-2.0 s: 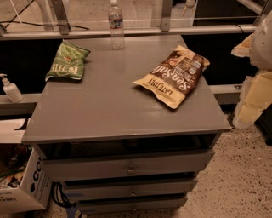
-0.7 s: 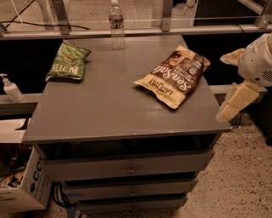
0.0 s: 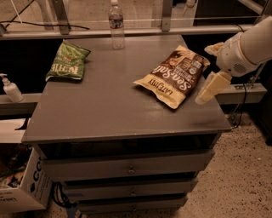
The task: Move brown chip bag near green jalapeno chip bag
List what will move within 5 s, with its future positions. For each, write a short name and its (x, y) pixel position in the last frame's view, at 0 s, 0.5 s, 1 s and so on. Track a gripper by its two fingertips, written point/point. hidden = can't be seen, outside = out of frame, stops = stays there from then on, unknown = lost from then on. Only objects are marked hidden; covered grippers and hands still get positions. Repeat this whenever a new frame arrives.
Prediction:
brown chip bag: (175, 76) (175, 76) (175, 76) (175, 76) (175, 76) (175, 75) (173, 74) (173, 65) (171, 63) (164, 59) (147, 49)
robot gripper: (198, 101)/(205, 49) (198, 101)/(205, 49) (193, 95)/(204, 46) (184, 86)/(200, 41) (175, 79)/(196, 38) (174, 82)/(194, 45) (173, 81)/(191, 50) (174, 72)/(187, 51) (175, 67)/(185, 50) (171, 60)/(179, 46) (157, 48)/(164, 35)

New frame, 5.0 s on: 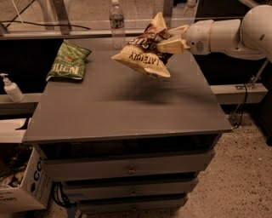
brown chip bag: (147, 49) (140, 51) (125, 56) (111, 55) (100, 55) (94, 56) (94, 56) (92, 56) stops
robot gripper: (157, 48)/(164, 35) (150, 50)/(156, 37) (133, 53)/(139, 40) (119, 51)/(125, 39) (108, 51)/(114, 39) (102, 53)/(108, 41) (101, 53)/(107, 41) (99, 53)/(106, 41) (98, 53)/(105, 40) (98, 62)/(109, 33) (97, 65)/(110, 29)

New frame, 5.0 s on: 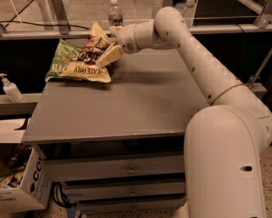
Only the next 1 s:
robot gripper: (97, 65)/(110, 29) (105, 60)/(117, 20) (117, 55)/(129, 13)

